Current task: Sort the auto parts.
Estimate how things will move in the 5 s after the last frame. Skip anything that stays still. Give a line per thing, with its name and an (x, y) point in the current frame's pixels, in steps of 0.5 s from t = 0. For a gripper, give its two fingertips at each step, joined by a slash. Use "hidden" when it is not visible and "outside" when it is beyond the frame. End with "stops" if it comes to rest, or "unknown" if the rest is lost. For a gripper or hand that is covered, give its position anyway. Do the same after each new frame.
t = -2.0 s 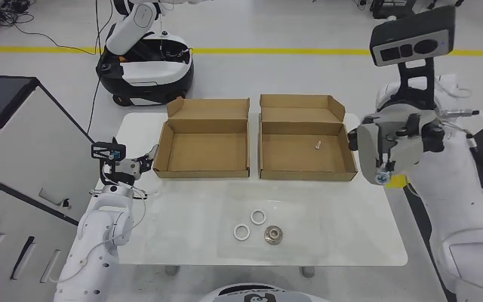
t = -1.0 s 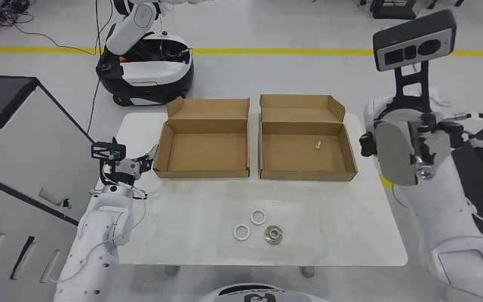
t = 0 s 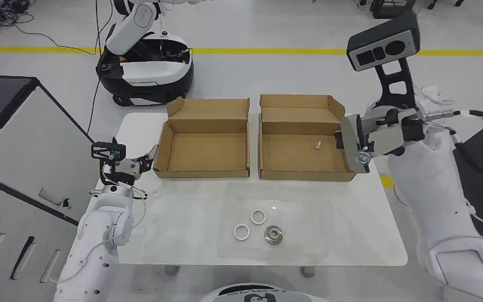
small silver bolt: (364, 158) (334, 115) (323, 97) (321, 95) (314, 125) (312, 140) (310, 150) (308, 153) stops
robot's right gripper: (353, 154)/(352, 154) (327, 113)/(326, 113) (326, 98)/(326, 98) (324, 91)/(324, 91) (315, 126)/(315, 126) (317, 142)/(317, 142) (313, 149)/(313, 149) (310, 152)/(310, 152) (302, 154)/(314, 152) (284, 137)/(317, 134) (272, 126)/(304, 133)

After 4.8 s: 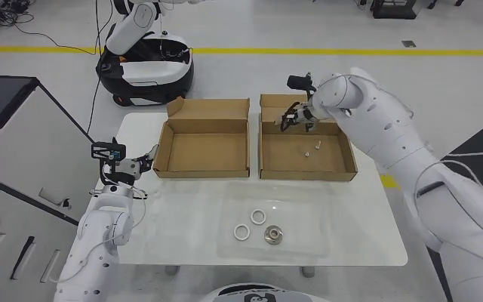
robot's left gripper: (111, 141)/(160, 147) (111, 141)/(160, 147) (111, 141)/(160, 147) (111, 141)/(160, 147) (126, 117)/(177, 137) (163, 106)/(208, 143) (200, 105)/(236, 148) (231, 120)/(260, 163) (239, 133)/(257, 181) (261, 155)/(269, 204) (265, 156)/(273, 206)
robot's right gripper: (273, 124)/(309, 126) (304, 131)/(320, 146) (376, 132)/(361, 154) stops

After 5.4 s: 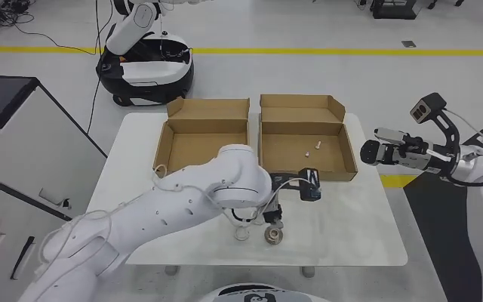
robot's left gripper: (277, 177)/(279, 230) (281, 188)/(280, 239) (279, 202)/(278, 236) (274, 213)/(273, 241) (273, 219)/(271, 244) (273, 214)/(272, 236) (277, 216)/(275, 239) (282, 211)/(281, 230) (276, 190)/(272, 232) stops

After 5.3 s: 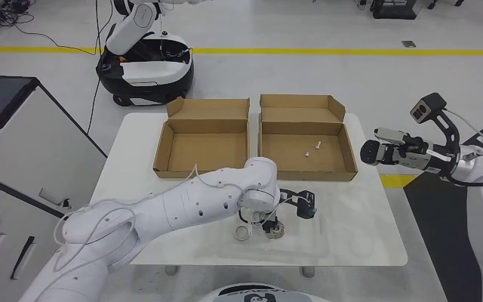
round metal flange: (275, 230) (276, 230) (276, 229) (277, 228) (277, 228) (279, 226) (286, 221) (283, 211) (276, 195) (275, 187) (276, 182)
robot's left gripper: (274, 194)/(269, 239) (276, 206)/(272, 239) (278, 215)/(275, 235) (279, 218)/(277, 234) (278, 219)/(276, 233) (280, 221)/(279, 229) (287, 213)/(286, 222) (285, 205)/(284, 214) (275, 187)/(274, 196) (272, 179)/(270, 189) (278, 176)/(276, 186)

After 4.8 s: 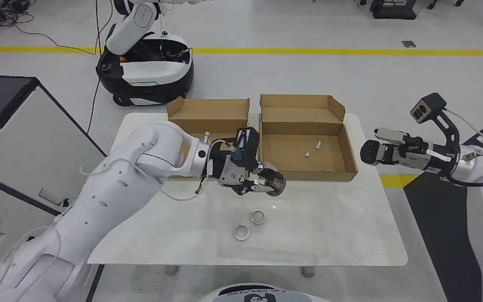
round metal flange: (274, 183) (278, 182) (262, 183) (250, 182) (239, 178) (234, 176) (234, 176) (230, 175) (212, 172) (193, 169) (174, 168)
robot's left gripper: (275, 177)/(274, 187) (279, 174)/(277, 185) (256, 175)/(253, 188) (251, 172)/(247, 187) (235, 163)/(231, 181) (234, 163)/(230, 180) (234, 163)/(230, 180) (234, 163)/(230, 180) (234, 163)/(230, 180) (200, 150)/(196, 173) (159, 148)/(154, 175)

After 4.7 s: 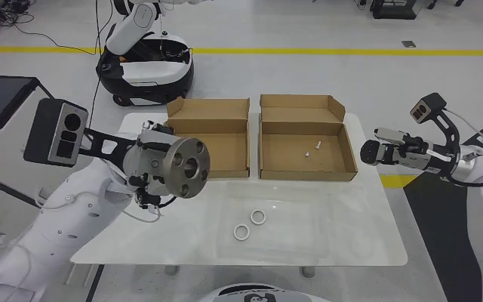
round metal flange: (186, 168) (169, 170) (162, 176) (152, 174) (169, 166) (196, 149) (239, 104) (252, 85) (243, 103) (233, 122) (228, 145)
robot's left gripper: (181, 150)/(176, 175) (180, 154)/(177, 179) (179, 161)/(175, 186) (129, 157)/(123, 187) (169, 148)/(166, 172) (200, 133)/(199, 153) (236, 88)/(237, 102) (250, 79)/(254, 88) (240, 109)/(245, 116) (232, 116)/(236, 122) (225, 141)/(228, 146)

